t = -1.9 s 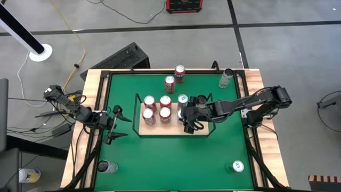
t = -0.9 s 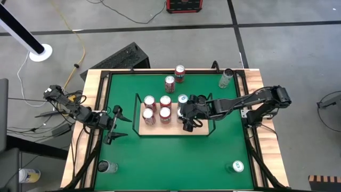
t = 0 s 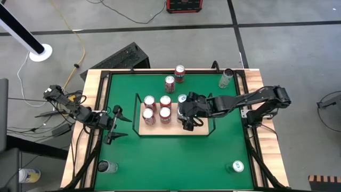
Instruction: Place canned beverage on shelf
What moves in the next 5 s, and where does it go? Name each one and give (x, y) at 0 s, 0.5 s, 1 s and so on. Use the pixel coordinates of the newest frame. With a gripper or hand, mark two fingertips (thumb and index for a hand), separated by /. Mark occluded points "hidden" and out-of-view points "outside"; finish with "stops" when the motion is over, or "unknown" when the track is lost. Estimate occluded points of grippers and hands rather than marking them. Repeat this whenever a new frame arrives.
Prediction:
tall white can with black top: (226, 78) (226, 78) (226, 78) (226, 78) (226, 78) (226, 78) (226, 78) (222, 81) (211, 90) (201, 99) (201, 107)
robot's right gripper: (178, 118)/(181, 104) (185, 128)/(187, 112) (205, 115)/(209, 101) (222, 75)/(234, 67) (225, 67)/(238, 65) (223, 70)/(235, 68) (221, 76)/(232, 75) (222, 75)/(231, 74) (220, 73)/(228, 70) (203, 99)/(206, 91) (198, 115)/(204, 107)

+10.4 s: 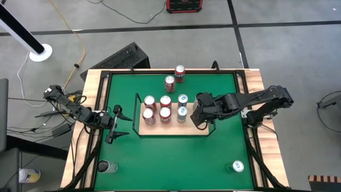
robot's left gripper: (132, 121)/(129, 133) (132, 121)/(129, 133) (132, 121)/(129, 133) (132, 121)/(129, 133) (132, 122)/(129, 133) (132, 123)/(129, 134) (131, 110)/(130, 121) (147, 71)/(150, 78) (165, 65)/(170, 69) (166, 69)/(171, 73) (168, 67)/(173, 71)
robot's right gripper: (195, 113)/(205, 106) (198, 128)/(201, 122) (198, 121)/(198, 121) (198, 115)/(198, 115) (195, 124)/(195, 123) (174, 101)/(174, 101) (179, 71)/(179, 71) (199, 85)/(200, 85) (204, 100)/(204, 99) (204, 106)/(204, 105) (203, 104)/(203, 103)

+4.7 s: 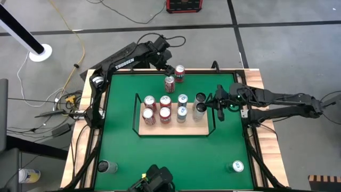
red soda can: (169, 84) (169, 84) (169, 84) (169, 84) (169, 84) (169, 84) (171, 81) (171, 80) (164, 97) (152, 130) (150, 127)
robot's left gripper: (167, 69)/(172, 73) (168, 66)/(175, 71) (169, 69)/(176, 76) (168, 72)/(175, 81) (167, 76)/(173, 85) (168, 77)/(174, 85) (169, 77)/(174, 84) (172, 68)/(176, 76) (164, 93)/(163, 104) (153, 123)/(151, 134) (150, 123)/(149, 134)
robot's right gripper: (203, 105)/(203, 104) (203, 104)/(203, 103) (201, 105)/(201, 104) (206, 103)/(206, 102) (211, 101)/(211, 100) stops

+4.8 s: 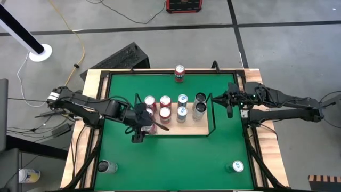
robot's left gripper: (150, 122)/(149, 133) (151, 123)/(150, 134) (150, 121)/(150, 132) (149, 120)/(149, 131) (148, 119)/(148, 131) (154, 112)/(153, 126) (139, 105)/(140, 118) (126, 104)/(129, 115) (131, 113)/(131, 113) (139, 116)/(139, 116) (140, 117)/(140, 117)
robot's right gripper: (211, 100)/(212, 100) (211, 102)/(211, 101) (210, 102)/(211, 101) (210, 102)/(211, 101) (210, 102)/(211, 101) (209, 104)/(209, 103) (190, 129)/(190, 128) (174, 137)/(174, 136) stops

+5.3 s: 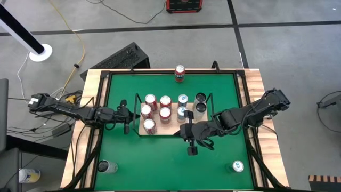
hand: outside outside outside outside outside outside outside outside outside (200, 186)/(207, 182) (195, 178)/(204, 174)
robot's left gripper: (141, 116)/(141, 116) (143, 117)/(143, 117) (144, 114)/(144, 114) (144, 115)/(144, 115) (139, 114)/(139, 114) (139, 114)/(139, 114) (139, 114)/(139, 114) (138, 114)/(138, 114) (136, 108)/(136, 108) (133, 108)/(133, 108) (133, 110)/(133, 110)
robot's right gripper: (174, 136)/(174, 135) (174, 136)/(174, 135) (174, 136)/(174, 135) (162, 141)/(162, 141) (154, 140)/(154, 140) (154, 131)/(154, 131) (152, 128)/(152, 128) (156, 125)/(156, 125) (175, 74)/(175, 73) (174, 68)/(177, 66) (174, 68)/(182, 62)

